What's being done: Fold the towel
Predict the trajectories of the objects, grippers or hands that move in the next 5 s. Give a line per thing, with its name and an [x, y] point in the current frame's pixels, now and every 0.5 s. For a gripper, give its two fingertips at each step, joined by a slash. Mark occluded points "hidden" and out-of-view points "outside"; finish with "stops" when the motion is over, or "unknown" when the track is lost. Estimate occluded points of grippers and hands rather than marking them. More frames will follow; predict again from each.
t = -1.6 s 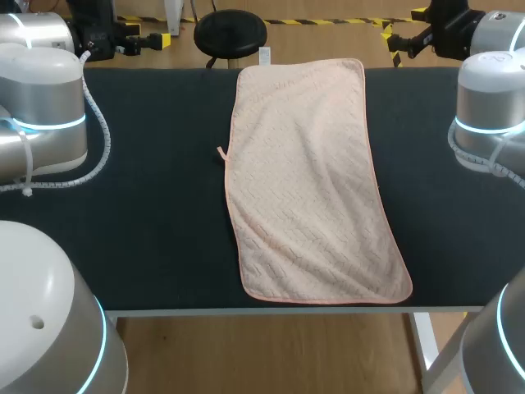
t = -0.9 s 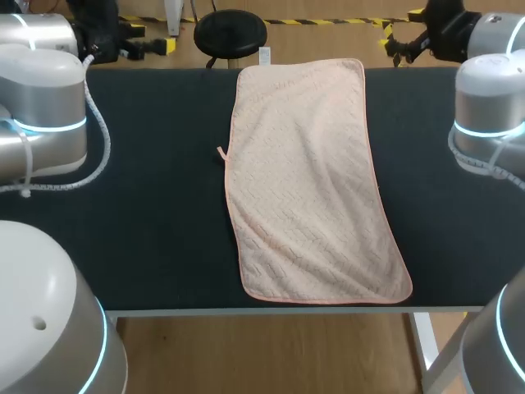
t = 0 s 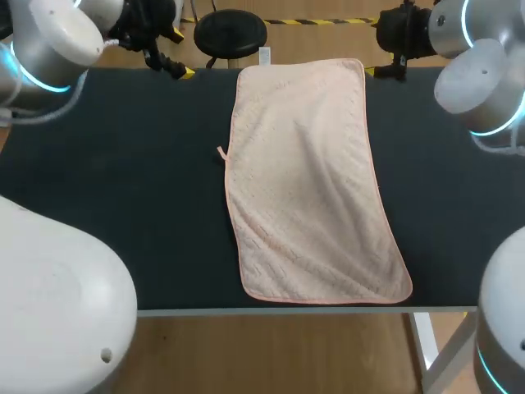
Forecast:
left gripper: [194, 73]/[183, 38] [200, 89]/[195, 56] [206, 102]/[206, 71] [211, 106]/[212, 76] [216, 110]/[218, 80] [222, 117]/[224, 88] [231, 135]/[234, 108] [240, 153]/[243, 127] [243, 161]/[245, 137] [244, 165]/[245, 146] [243, 153]/[243, 141]
right gripper: [365, 71]/[375, 32] [370, 88]/[377, 53] [372, 102]/[377, 71] [369, 109]/[371, 78] [365, 117]/[365, 85] [362, 125]/[360, 94] [362, 139]/[360, 110] [363, 153]/[360, 125] [361, 159]/[359, 133] [360, 163]/[358, 144] [362, 151]/[361, 140]

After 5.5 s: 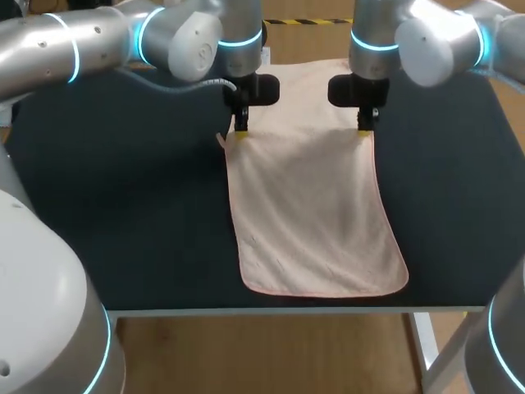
pink towel: [304, 172] [300, 152] [287, 85] [287, 35] [289, 55] [292, 87] [295, 118] [293, 140] [291, 145] stops
left gripper: [241, 137]/[241, 133] [229, 90]/[230, 86] [221, 25]/[222, 21] outside outside outside [231, 80]/[231, 76] [234, 100]/[235, 96] [233, 108]/[234, 100] [230, 109]/[232, 88] [213, 104]/[222, 79]
right gripper: [364, 135]/[363, 131] [370, 88]/[370, 84] [374, 25]/[374, 21] outside outside outside [381, 92]/[381, 87] [371, 109]/[370, 104] [360, 115]/[361, 107] [360, 113]/[362, 93] [367, 120]/[367, 92]

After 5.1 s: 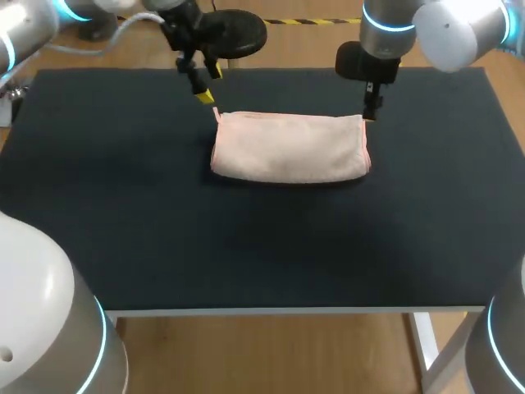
left gripper: [210, 103]/[220, 77] [200, 107]/[210, 79] stops
right gripper: [368, 121]/[368, 92] [363, 123]/[363, 93] [368, 113]/[372, 79] [375, 102]/[387, 61] [379, 104]/[395, 81] [382, 109]/[402, 125] [363, 128]/[377, 149] [351, 130]/[370, 149] [345, 133]/[364, 152] [339, 134]/[356, 151] [337, 133]/[348, 144]

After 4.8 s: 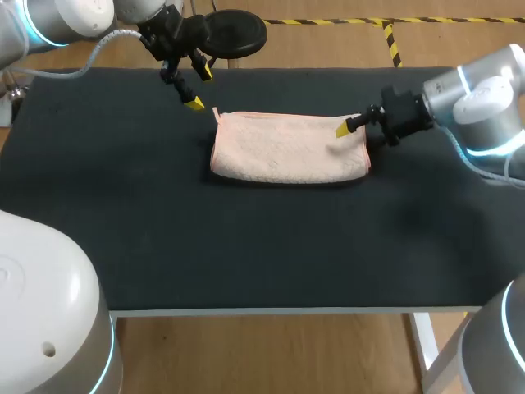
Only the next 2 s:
pink towel: [290, 148] [290, 145] [274, 140] [255, 140] [250, 140]
right gripper: [336, 135]/[351, 149] [339, 131]/[343, 137] [297, 109]/[302, 114] [246, 110]/[251, 117] [228, 112]/[238, 121]

